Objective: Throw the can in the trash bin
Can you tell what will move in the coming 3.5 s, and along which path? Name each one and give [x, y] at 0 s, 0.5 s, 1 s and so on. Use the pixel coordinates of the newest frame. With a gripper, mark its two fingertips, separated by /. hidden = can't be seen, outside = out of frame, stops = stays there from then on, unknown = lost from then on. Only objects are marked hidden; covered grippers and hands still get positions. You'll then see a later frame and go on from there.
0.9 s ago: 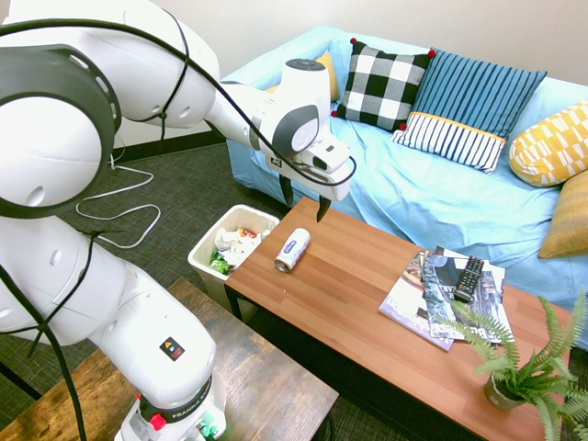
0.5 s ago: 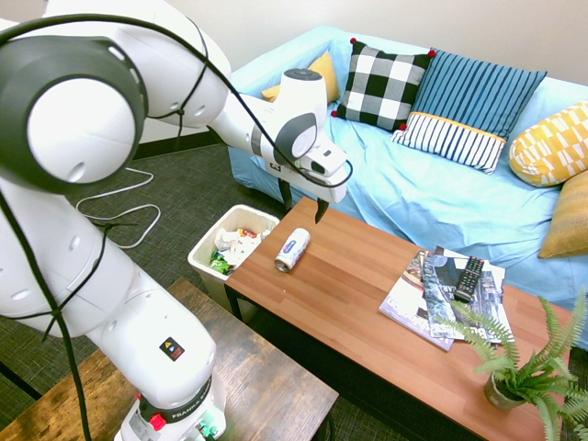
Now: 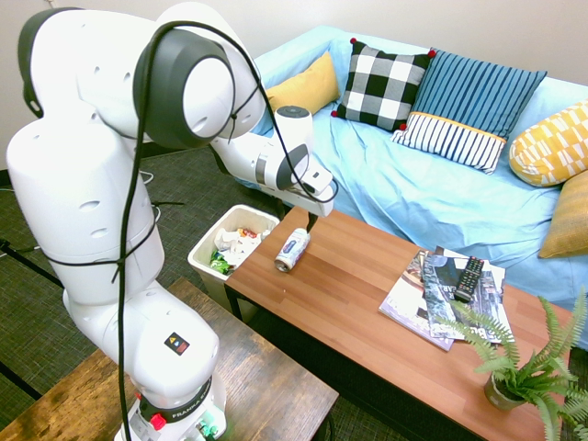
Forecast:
white and silver drink can: [292, 250] [292, 251] [292, 251] [287, 247] [268, 221] [241, 208] [240, 211] [239, 212]
gripper: [309, 229]/[285, 218] [304, 245]/[282, 235] [304, 259]/[282, 249] [305, 256]/[285, 246] [304, 241]/[284, 232] [247, 208]/[240, 206] stops

